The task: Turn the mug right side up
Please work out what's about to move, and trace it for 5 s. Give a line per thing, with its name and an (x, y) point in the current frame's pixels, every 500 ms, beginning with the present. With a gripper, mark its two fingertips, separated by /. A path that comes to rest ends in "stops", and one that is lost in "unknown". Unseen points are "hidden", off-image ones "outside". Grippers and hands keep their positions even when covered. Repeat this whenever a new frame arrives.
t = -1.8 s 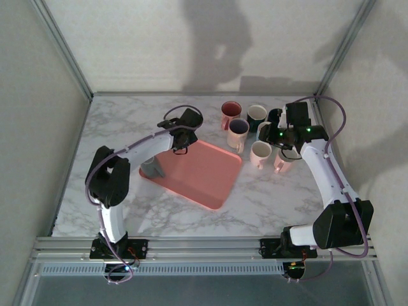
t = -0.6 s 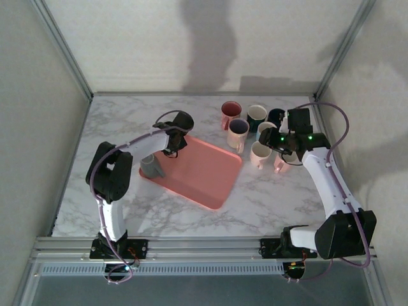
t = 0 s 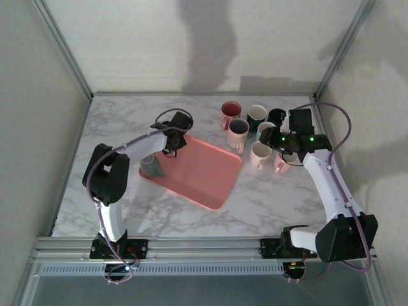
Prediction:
white mug: hidden hidden (170, 129) (178, 113) (186, 104) (189, 97) (189, 92) (188, 91) (186, 88) (192, 91) (194, 95)
robot's left gripper: (168, 146)/(174, 143) (172, 147)/(174, 146) (172, 136)/(175, 135) (177, 121)/(180, 120) (189, 115)/(191, 114) (192, 111)/(192, 110) (193, 106)/(193, 105) (193, 106)/(194, 105) (191, 102)/(191, 101) (196, 105)/(197, 105) (196, 110)/(198, 108)
robot's right gripper: (263, 138)/(272, 142) (263, 137)/(273, 142) (259, 136)/(268, 141) (244, 129)/(249, 134) (224, 123)/(226, 127) (211, 122)/(212, 126) (205, 115)/(205, 119) (205, 112)/(205, 115) (201, 107)/(201, 110) (197, 107)/(197, 110) (198, 111)/(198, 112)

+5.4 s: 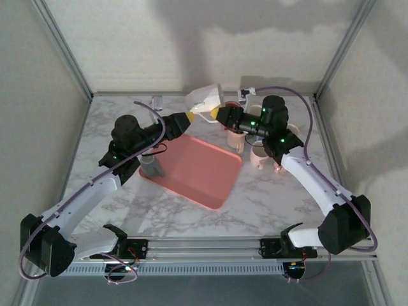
white mug: (205, 101) (228, 121) (244, 140) (247, 155) (250, 170) (251, 174) stops
robot's left gripper: (186, 116)/(193, 114) (182, 125)/(192, 127) (182, 130)/(193, 132) (181, 133)/(192, 135) (178, 137)/(189, 139) (176, 138)/(188, 140) (175, 138)/(187, 140) (172, 140)/(185, 142) (160, 143)/(173, 140) (149, 167)/(158, 159) (154, 174)/(163, 168)
robot's right gripper: (211, 114)/(213, 115) (232, 132)/(235, 132) (249, 153)/(252, 154) (251, 178)/(255, 177) (254, 183)/(257, 182) (253, 184)/(256, 183) (250, 183)/(257, 182) (250, 183)/(260, 183) (246, 161)/(256, 162) (231, 159)/(241, 160) (228, 153)/(238, 154)

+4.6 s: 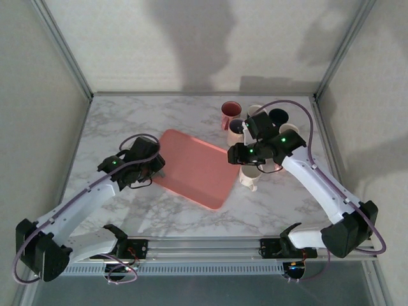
grey mug: (150, 166) (150, 166) (150, 166) (150, 166) (150, 166) hidden hidden hidden (164, 130) (171, 114) (178, 103)
robot's left gripper: (149, 169)/(159, 161) (155, 174)/(164, 167) (154, 175)/(161, 170) (155, 170)/(162, 164) (154, 171)/(159, 167) (152, 171)/(157, 168) (153, 170)/(155, 168) (158, 157)/(160, 156) (166, 137)/(168, 135) (175, 124)/(176, 123) (181, 116)/(182, 115)
robot's right gripper: (230, 159)/(240, 159) (228, 152)/(237, 152) (227, 146)/(236, 147) (226, 145)/(235, 146) (227, 145)/(235, 146) (227, 144)/(235, 145) (227, 143)/(235, 145) (226, 143)/(233, 145) (223, 140)/(230, 143) (216, 132)/(221, 136) (209, 118)/(211, 124)

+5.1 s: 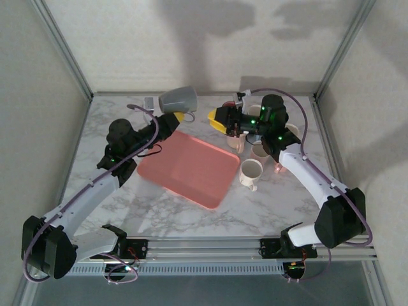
grey mug: (178, 102) (182, 101) (185, 100) (187, 102) (189, 105) (197, 105) (212, 102) (212, 101) (207, 105) (205, 111) (205, 117)
robot's left gripper: (182, 116)/(182, 115) (185, 115)/(186, 114) (188, 115)/(189, 114) (190, 112)/(190, 112) (188, 120)/(194, 116) (175, 126)/(187, 126) (157, 128)/(176, 128) (152, 132)/(174, 132) (149, 132)/(171, 132) stops
robot's right gripper: (208, 117)/(210, 123) (199, 120)/(200, 125) (193, 118)/(193, 122) (193, 112)/(193, 113) (194, 118)/(195, 119) (199, 121)/(201, 121) (216, 115)/(219, 115) (213, 113)/(216, 112) (209, 115)/(212, 114) (207, 121)/(210, 121) (207, 124)/(210, 124)

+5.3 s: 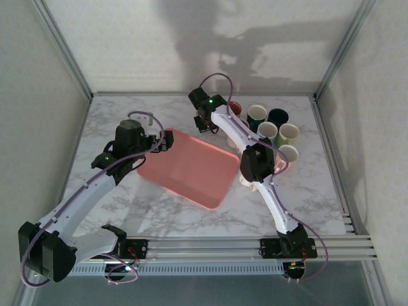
robot's left gripper: (146, 132)/(168, 132) (145, 132)/(168, 132) (143, 131)/(166, 132) (129, 137)/(152, 136) (91, 143)/(114, 134) (107, 144)/(129, 140) stops
robot's right gripper: (207, 127)/(210, 126) (204, 127)/(212, 125) (210, 123)/(221, 120) (218, 125)/(240, 122) (246, 119)/(268, 119) (250, 117)/(272, 115) (268, 114)/(291, 114) (270, 132)/(293, 131) (267, 142)/(289, 142) stops

